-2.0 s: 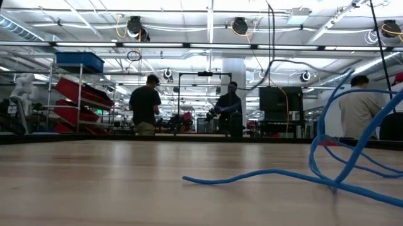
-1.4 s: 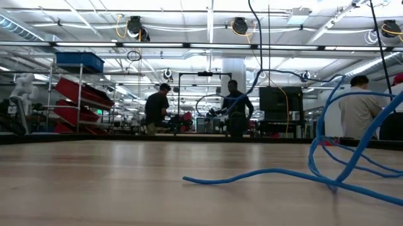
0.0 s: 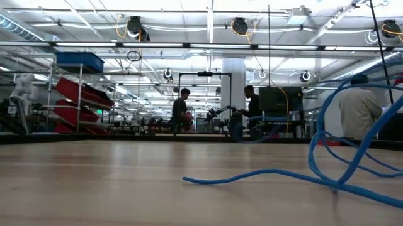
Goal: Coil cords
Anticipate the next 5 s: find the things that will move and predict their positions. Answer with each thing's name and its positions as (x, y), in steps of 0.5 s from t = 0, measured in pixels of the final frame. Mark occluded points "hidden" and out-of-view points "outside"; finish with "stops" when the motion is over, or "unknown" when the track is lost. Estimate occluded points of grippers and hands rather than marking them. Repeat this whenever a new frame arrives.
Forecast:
blue cord: (334, 147) (321, 139) (319, 138) (319, 138) (320, 139) (321, 140) (321, 140) stops

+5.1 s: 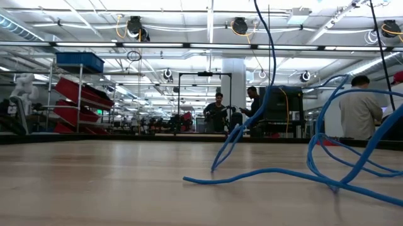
blue cord: (320, 143) (319, 141) (317, 140) (316, 138) (315, 136) (314, 135) (314, 135) (314, 135) (317, 134) (315, 127) (308, 125)

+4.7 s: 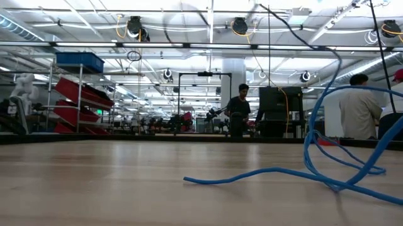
blue cord: (314, 124) (305, 125) (299, 125) (295, 123) (292, 123) (294, 126) (296, 128) (296, 126) (296, 126) (292, 127) (286, 128)

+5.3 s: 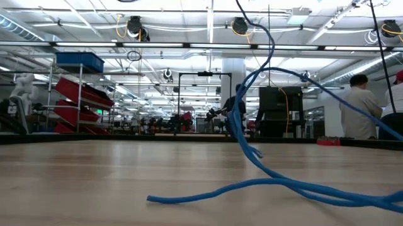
blue cord: (282, 128) (277, 130) (280, 129) (281, 127) (281, 127) (283, 131) (282, 127) (277, 125) (267, 122) stops

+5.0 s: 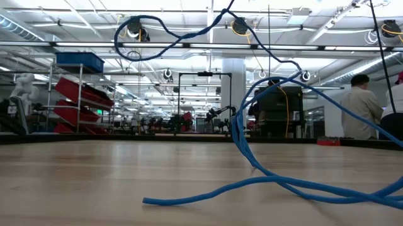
blue cord: (268, 122) (274, 124) (291, 128) (309, 125) (319, 126) (327, 129) (327, 129) (328, 129) (337, 131) (343, 132) (342, 132)

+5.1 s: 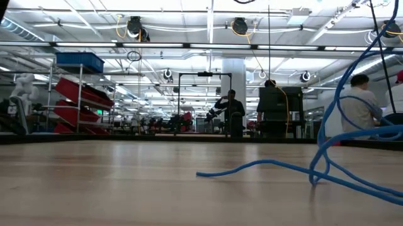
blue cord: (341, 132) (341, 132) (341, 132) (339, 130) (311, 126) (266, 122) (221, 118) (209, 113) (218, 106) (230, 111) (242, 119)

